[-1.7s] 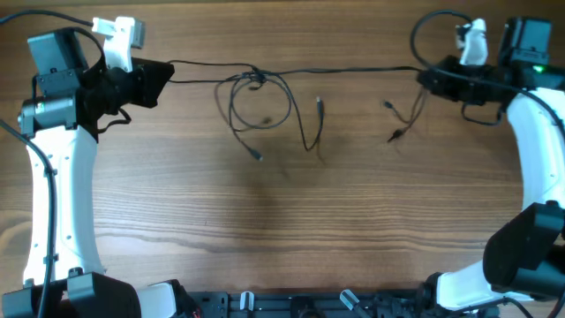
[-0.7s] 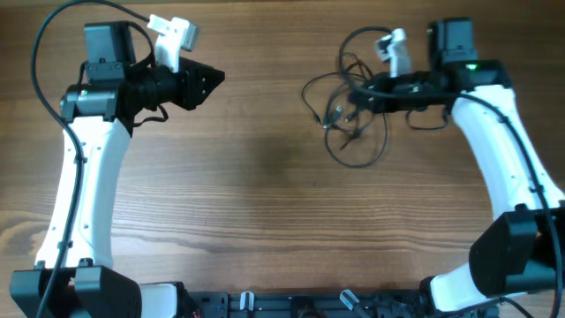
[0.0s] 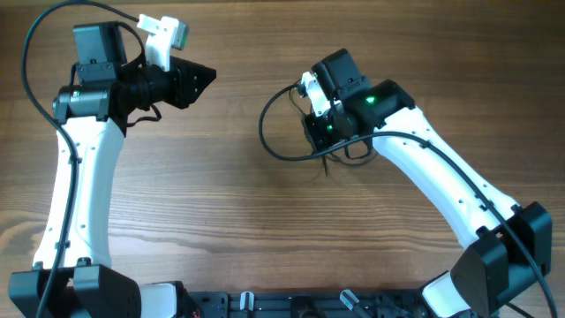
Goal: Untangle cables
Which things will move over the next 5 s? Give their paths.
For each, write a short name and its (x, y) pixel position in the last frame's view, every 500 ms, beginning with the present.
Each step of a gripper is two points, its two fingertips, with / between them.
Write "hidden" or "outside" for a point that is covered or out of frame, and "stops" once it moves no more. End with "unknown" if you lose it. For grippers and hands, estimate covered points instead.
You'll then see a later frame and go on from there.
long black cable: (344, 110) (346, 119) (346, 122) (345, 122) (339, 113) (330, 114) (325, 120) (323, 118) (321, 112) (320, 109) (320, 115)
black USB cable: (351, 126) (351, 128) (351, 128) (350, 129) (345, 125) (340, 126) (337, 131) (334, 130) (332, 128) (332, 127) (331, 132)
robot's left gripper: (206, 70)/(215, 73) (207, 73)/(215, 76) (207, 74)/(215, 77) (207, 76)/(216, 79) (217, 88)/(228, 93) (290, 96)/(294, 108) (318, 104)/(323, 116) (322, 102)/(325, 115) (306, 68)/(319, 79) (309, 49)/(324, 63) (331, 70)/(341, 85)
robot's right gripper: (308, 135)/(321, 129) (343, 93)/(389, 96) (349, 100)/(389, 106) (361, 108)/(362, 108) (354, 78)/(355, 78) (344, 89)/(345, 89) (333, 101)/(333, 101) stops

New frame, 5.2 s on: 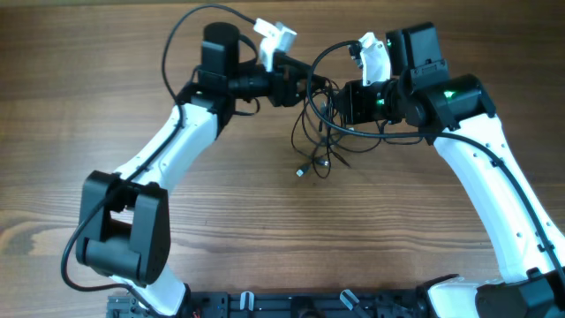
long black cable: (320, 120) (319, 122) (318, 123) (315, 123) (311, 123) (305, 124) stops
black USB cable: (330, 135) (330, 135) (329, 136) (327, 136) (322, 136) (313, 137) stops
robot's left gripper: (314, 71)/(325, 82) (301, 77)/(312, 88) (305, 91)/(311, 106) (310, 94)/(310, 94) (286, 84)/(286, 85) (284, 75)/(284, 77) (255, 75)/(258, 78) (256, 83)/(259, 86) stops
robot's right gripper: (334, 102)/(334, 102) (335, 105)/(335, 105) (331, 108)/(332, 108) (328, 110)/(328, 110) (332, 108)/(375, 108) (321, 110)/(362, 107) (325, 108)/(363, 107) (365, 106)/(370, 107) (345, 107)/(367, 107) (331, 106)/(351, 103) (344, 113)/(345, 113)

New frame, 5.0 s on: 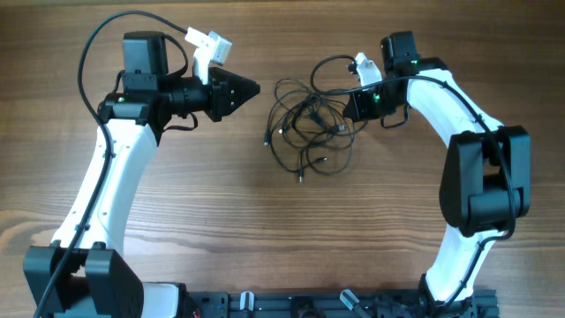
thin black cable: (313, 133) (343, 93) (354, 109) (356, 110) (356, 110) (356, 110) (350, 107) (338, 106) (367, 117) (406, 131) (361, 121)
long black cable: (304, 124) (328, 110) (337, 128) (339, 128) (339, 128) (337, 127) (315, 110) (260, 92) (226, 100) (199, 115) (230, 112)
black USB cable: (309, 136) (331, 137) (338, 151) (339, 152) (339, 152) (339, 152) (336, 147) (318, 135) (312, 137) (311, 143) (311, 143)
robot's left gripper: (256, 86)/(259, 88) (298, 116)/(303, 124) (318, 130)/(323, 141) (319, 120)/(326, 131) (312, 120)/(323, 132) (317, 125)/(324, 133) (290, 111)/(290, 111) (202, 64)/(202, 64) (106, 68)/(106, 68) (72, 79)/(72, 78) (138, 70)/(139, 70)
robot's right gripper: (344, 113)/(345, 113) (355, 61)/(355, 61) (364, 70)/(364, 70) (364, 74)/(365, 74) (364, 74)/(365, 74) (364, 74)/(365, 74) (385, 74)/(386, 74) (408, 76)/(408, 76) (500, 98)/(500, 98) (530, 109)/(530, 109) (438, 82)/(439, 82)

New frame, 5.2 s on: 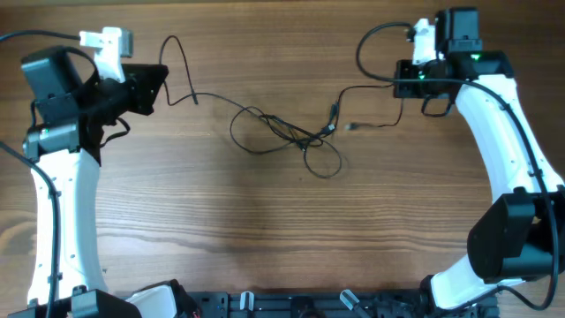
thin black cable: (343, 117) (341, 119) (338, 133) (335, 143) (335, 143) (335, 143) (335, 142) (335, 138) (354, 133) (389, 133) (385, 138)
long black cable: (243, 110) (254, 121) (254, 124) (253, 127) (252, 130) (252, 130) (252, 129) (252, 128) (254, 131) (257, 135) (263, 137)
black USB cable: (312, 143) (312, 143) (312, 143) (312, 143) (312, 143) (312, 143) (312, 143) (314, 143) (320, 143) (330, 142) (343, 144)
robot's left gripper: (168, 69)/(168, 69) (200, 74)/(200, 74) (214, 79)/(215, 80) (214, 79)/(215, 80) (215, 83)/(216, 83) (215, 85)/(216, 85) (215, 85)/(217, 86) (215, 86)/(217, 87) (215, 88)/(217, 88) (215, 91)/(218, 91) (231, 94)/(233, 95)
robot's right gripper: (396, 82)/(396, 82) (380, 86)/(381, 86) (341, 101)/(374, 96) (313, 140)/(336, 118) (299, 139)/(317, 118) (293, 138)/(306, 122) (296, 132)/(298, 129) (295, 113)/(296, 113) (347, 63)/(347, 63) (546, 66)/(547, 66) (482, 57)/(483, 58)

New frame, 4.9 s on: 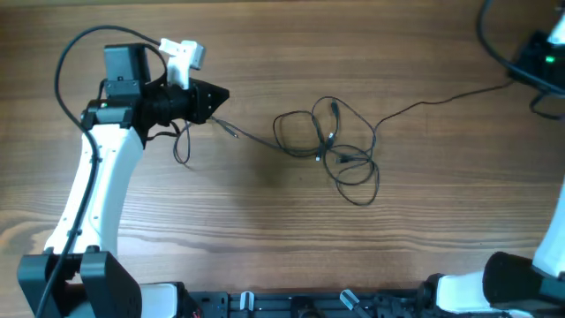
thin black cable: (393, 134) (355, 152) (354, 153) (352, 153) (351, 154) (351, 154) (351, 154) (351, 154) (352, 155) (359, 163) (365, 168)
robot's right gripper: (520, 61)/(521, 61) (372, 89)/(412, 91) (344, 68)/(389, 67) (379, 68)/(429, 60) (409, 153)/(463, 153) (374, 147)/(418, 152) (364, 164)/(404, 174) (361, 152)/(399, 164) (366, 160)/(386, 166) (373, 168)/(383, 171) (380, 174)/(389, 176)

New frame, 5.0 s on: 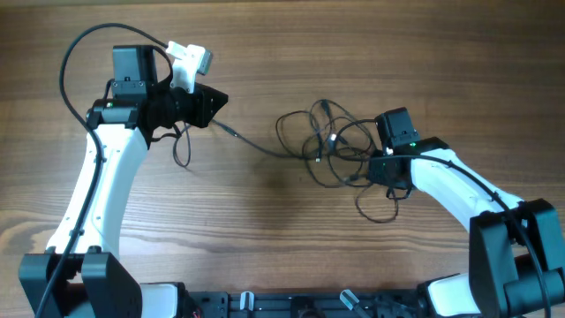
thin black cable: (365, 168) (366, 159) (392, 138) (489, 91) (477, 117) (517, 64) (534, 11) (528, 35) hidden hidden hidden
robot's left gripper: (223, 97)/(227, 98) (223, 97)/(227, 98) (223, 99)/(227, 100) (225, 99)/(229, 101) (224, 99)/(231, 101) (225, 100)/(230, 102) (264, 103)/(272, 107) (268, 103)/(277, 107) (267, 108)/(276, 111) stops
robot's right gripper: (380, 174)/(389, 176) (385, 168)/(385, 168) (419, 66)/(419, 66) outside outside outside outside outside outside (560, 56)/outside outside

